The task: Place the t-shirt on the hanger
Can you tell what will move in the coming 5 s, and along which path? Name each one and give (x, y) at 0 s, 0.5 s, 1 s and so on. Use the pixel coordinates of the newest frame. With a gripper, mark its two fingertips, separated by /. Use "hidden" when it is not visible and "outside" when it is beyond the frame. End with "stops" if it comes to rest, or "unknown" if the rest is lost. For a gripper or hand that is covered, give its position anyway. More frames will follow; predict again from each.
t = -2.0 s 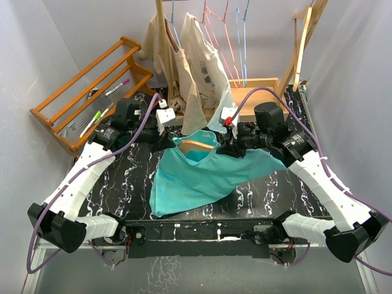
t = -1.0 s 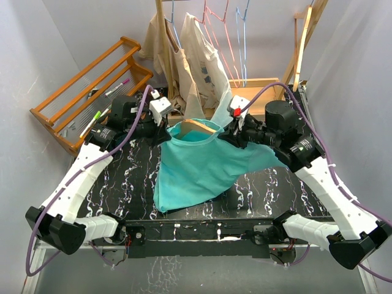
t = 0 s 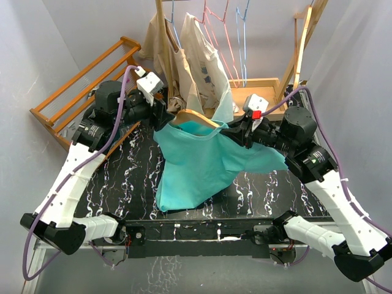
teal t-shirt: (208, 159) (208, 159) (208, 159) (208, 159) (208, 158) (209, 157) (196, 155) (192, 158) (198, 168) (197, 172) (196, 174)
wooden hanger: (192, 122) (192, 120) (192, 120) (192, 120) (192, 120) (194, 118) (199, 128) (205, 149) (210, 173) (209, 175) (205, 177)
robot's left gripper: (165, 105)/(175, 115) (143, 99)/(151, 107) (147, 117)/(150, 126) (166, 119)/(166, 129) (175, 125)/(175, 130) (180, 123)/(179, 128) (179, 118)/(178, 123) (177, 116)/(177, 117) (176, 135)/(176, 136) (177, 134)/(177, 135) (178, 140)/(178, 141)
robot's right gripper: (220, 129)/(221, 126) (221, 128)/(222, 125) (221, 128)/(222, 125) (220, 129)/(222, 125) (221, 128)/(222, 125) (221, 127)/(223, 124) (223, 126)/(225, 123) (225, 133)/(226, 131) (223, 145)/(224, 144) (222, 153)/(222, 152) (215, 171)/(216, 169)

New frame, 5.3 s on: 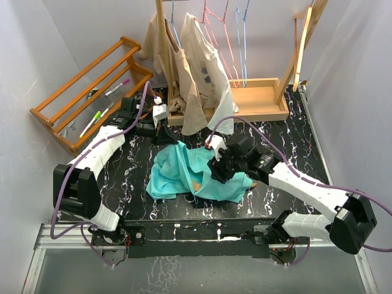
teal t-shirt: (196, 175) (192, 168) (193, 164) (194, 164) (194, 164) (194, 163) (192, 166) (190, 171) stops
wooden hanger: (202, 179) (195, 176) (194, 174) (194, 173) (194, 173) (193, 168) (192, 165) (191, 164) stops
robot's left gripper: (178, 142)/(178, 142) (179, 139)/(179, 140) (179, 139)/(179, 139) (179, 139)/(179, 139) (179, 139)/(179, 140) (179, 139)/(180, 140) (179, 138)/(179, 139) (176, 136)/(176, 137) (179, 141)/(179, 142) (182, 150)/(182, 151) (182, 153)/(182, 158)
robot's right gripper: (211, 176)/(217, 168) (199, 184)/(206, 171) (186, 193)/(192, 179) (176, 203)/(179, 189) (174, 200)/(176, 191) (175, 181)/(175, 180) (189, 160)/(190, 159) (193, 157)/(194, 155) (191, 150)/(193, 148) stops

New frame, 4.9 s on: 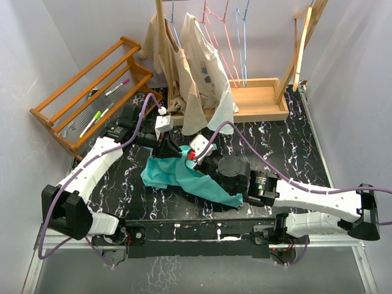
teal t-shirt: (190, 174) (192, 173) (192, 173) (190, 172) (190, 172) (190, 173) (190, 172) (188, 171) (182, 162) (178, 153) (178, 152)
wooden hanger: (193, 162) (193, 161) (193, 160) (192, 159) (192, 159) (193, 159) (193, 159) (194, 155) (192, 141) (189, 123) (186, 115)
robot's left gripper: (182, 153)/(182, 156) (183, 152)/(182, 159) (185, 150)/(184, 158) (176, 136)/(175, 145) (163, 141)/(162, 149) (176, 153)/(174, 161) (179, 151)/(178, 159) (181, 158)/(181, 160) (174, 137)/(174, 140) (168, 125)/(168, 127) (170, 121)/(170, 123)
robot's right gripper: (192, 148)/(194, 146) (192, 148)/(193, 146) (192, 148)/(194, 147) (196, 146)/(198, 145) (197, 146)/(199, 144) (198, 146)/(199, 145) (197, 146)/(199, 144) (200, 142)/(201, 140) (202, 145)/(215, 132) (214, 145)/(230, 131) (172, 117)/(187, 101)

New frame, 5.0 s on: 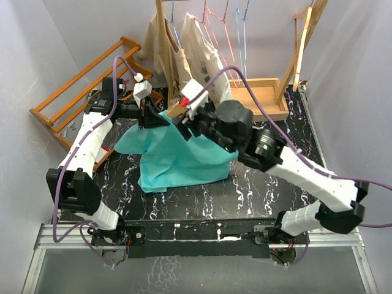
teal t-shirt: (178, 153) (184, 140) (186, 136) (187, 139) (188, 141) (193, 143) (202, 147) (214, 147) (225, 147) (241, 151) (262, 155)
wooden hanger: (186, 115) (185, 103) (185, 98) (186, 104) (186, 106) (189, 108) (196, 112) (209, 112) (224, 112) (248, 115) (275, 115)
robot's left gripper: (170, 121)/(170, 123) (165, 109)/(165, 111) (166, 109)/(166, 111) (166, 115)/(166, 117) (166, 114)/(165, 116) (167, 99)/(163, 116) (152, 78)/(156, 93) (151, 83)/(157, 98) stops
robot's right gripper: (173, 117)/(187, 101) (221, 69)/(237, 57) (218, 108)/(228, 95) (216, 121)/(222, 106) (212, 125)/(213, 122) (219, 126)/(220, 123) (226, 131)/(228, 127) (235, 128)/(237, 125) (254, 133)/(257, 129) (272, 145)/(275, 142) (297, 149)/(301, 146)

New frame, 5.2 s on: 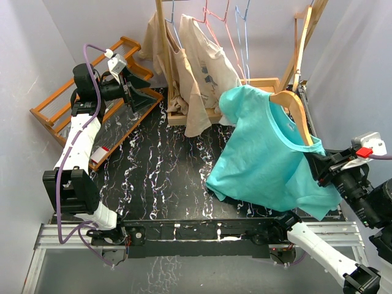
teal t-shirt: (271, 156) (289, 159) (294, 160) (293, 162) (291, 169) (283, 177) (281, 178) stops
wooden hanger: (288, 115) (308, 116) (316, 115) (311, 113) (298, 157) (289, 174) stops
robot's left gripper: (151, 85)/(157, 100) (151, 85)/(157, 100) (151, 85)/(157, 100) (151, 86)/(157, 101) (151, 86)/(157, 101) (165, 105)/(168, 119) (199, 139)/(200, 160) (223, 129)/(220, 154) (241, 135)/(238, 154) (248, 140)/(247, 147) (249, 141)/(249, 142)
robot's right gripper: (304, 147)/(308, 146) (327, 148)/(332, 146) (330, 148)/(335, 147) (326, 141)/(331, 141) (315, 123)/(318, 122) (295, 131)/(297, 131) (299, 134)/(301, 133) stops

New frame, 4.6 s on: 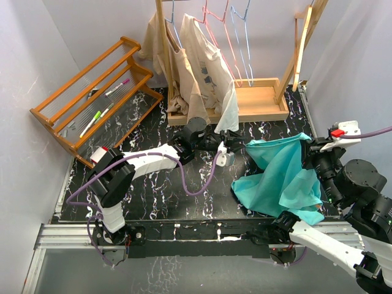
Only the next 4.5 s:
teal t-shirt: (281, 178) (278, 179) (274, 180) (269, 175) (266, 174) (264, 173) (261, 171) (257, 168) (255, 165) (254, 168)
wooden hanger: (288, 173) (287, 173) (282, 170) (267, 157) (258, 150) (251, 143) (244, 135) (237, 126) (232, 123) (230, 128)
white printed t-shirt: (210, 75) (210, 75) (210, 75) (210, 74) (209, 73) (207, 72) (205, 72) (204, 73) stops
robot's left gripper: (248, 141)/(247, 146) (250, 141)/(250, 142) (250, 135)/(250, 136) (245, 122)/(244, 123) (230, 122)/(229, 124) (227, 113)/(227, 114) (233, 106)/(232, 108) (228, 108)/(228, 109) (220, 100)/(220, 101) (219, 109)/(219, 110)
robot's right gripper: (299, 136)/(302, 135) (298, 137)/(300, 137) (271, 141)/(273, 141) (255, 136)/(257, 135) (257, 130)/(258, 129) (263, 134)/(265, 134) (256, 139)/(261, 137) (232, 132)/(253, 122) (245, 119)/(267, 111) (245, 134)/(263, 123)

